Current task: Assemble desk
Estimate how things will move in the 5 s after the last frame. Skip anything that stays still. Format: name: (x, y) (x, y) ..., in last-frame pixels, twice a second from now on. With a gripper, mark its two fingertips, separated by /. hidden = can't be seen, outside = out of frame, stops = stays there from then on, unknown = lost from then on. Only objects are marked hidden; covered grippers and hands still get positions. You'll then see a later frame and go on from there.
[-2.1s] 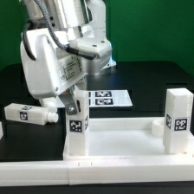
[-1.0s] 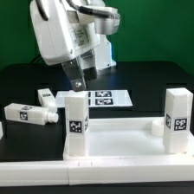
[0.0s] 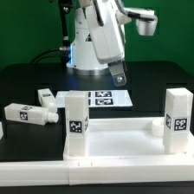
white desk top: (129, 144) (129, 144) (129, 144) (129, 144) (130, 139) (139, 129) (149, 119) (156, 111) (155, 111) (153, 111) (125, 116)
white desk leg: (78, 124) (78, 124) (78, 124) (78, 124) (83, 119) (116, 108) (148, 96) (176, 86) (184, 83) (191, 79) (172, 82)
white desk leg: (178, 121) (178, 121) (178, 121) (178, 121) (176, 119) hidden hidden hidden hidden (140, 74) hidden
gripper: (121, 72)/(121, 82) (118, 94)/(117, 105) (118, 109)/(118, 121) (121, 119)/(122, 132) (122, 124)/(122, 126) (122, 109)/(122, 110) (130, 103)/(131, 104) (124, 104)/(126, 105) (120, 108)/(122, 108) (117, 118)/(120, 118) (111, 132)/(112, 131)

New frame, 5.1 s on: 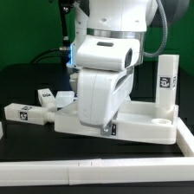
white desk top: (118, 118) (109, 127) (116, 131) (123, 135) (126, 139) (125, 137) (123, 138) (125, 136) (124, 139) stops
white desk leg: (167, 83) (141, 87) (149, 90) (157, 94) (160, 97) (158, 97) (158, 98) (160, 95) (159, 97) stops
white desk leg: hidden (62, 89) (69, 92) (76, 95) (79, 99) (80, 99) (79, 99) (81, 96) (80, 100) stops
gripper: (109, 132)/(109, 131) (108, 142)/(107, 141) (112, 152)/(112, 151) (128, 154)/(127, 153) (126, 155)/(125, 154) (124, 154)/(124, 153) (122, 157)/(122, 155) (123, 154)/(123, 153) (122, 155)/(121, 148) (111, 141)/(112, 121) (87, 124)/(99, 105)

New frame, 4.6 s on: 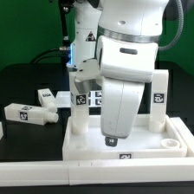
white desk leg: (31, 114) (31, 114) (31, 114) (31, 114) (31, 114) (31, 114) (31, 114) (31, 114) (31, 108) (31, 101) (29, 98)
gripper: (111, 141)/(112, 121) (74, 113)/(90, 95) (63, 107)/(81, 89) (14, 74)/(33, 58) (11, 80)/(29, 65) (14, 99)/(31, 84) (14, 107)/(29, 93) (18, 119)/(32, 105) (19, 120)/(30, 108) (20, 110)/(26, 104) (27, 97)/(25, 91)

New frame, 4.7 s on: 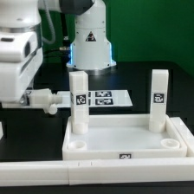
white desk leg: (31, 99) (27, 97) (23, 95) (20, 101) (17, 107) (15, 111) stops
gripper: (22, 104)/(26, 97) (24, 97)/(21, 91) (27, 96)/(17, 92) (23, 96)/(11, 94) (25, 109)/(13, 108) (26, 109)/(3, 107) (17, 100)/outside (10, 100)/outside (2, 103)/outside outside outside/(15, 95)

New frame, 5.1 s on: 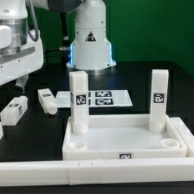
white desk leg: (15, 111) (15, 111) (15, 111) (15, 111) (15, 111) (15, 111) (15, 111) (15, 111) (16, 111) (18, 111) (16, 98)
gripper: outside/(16, 95) outside/(24, 100) outside/(28, 103) (5, 107)/(34, 102) (5, 104)/(32, 98) (5, 103)/(32, 97) (1, 104)/(26, 100) (2, 105)/(27, 103) (3, 108)/(28, 107) (8, 112)/(28, 111) (11, 110)/(22, 110)

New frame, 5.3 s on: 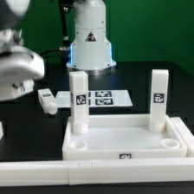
white desk leg: (15, 89) (13, 95) (16, 90) (43, 79) (80, 76) (134, 76) (154, 81) (172, 98) (174, 106) (175, 114) (176, 116)
gripper: (4, 92)/(16, 90) outside/(12, 88) (5, 75)/(23, 73) (43, 53)/(62, 51) (59, 54)/(78, 53) (140, 55)/(159, 53) (154, 60)/(173, 59) (163, 77)/(180, 75) (164, 88)/(181, 87) (166, 95)/(183, 93) (166, 97)/(183, 96)

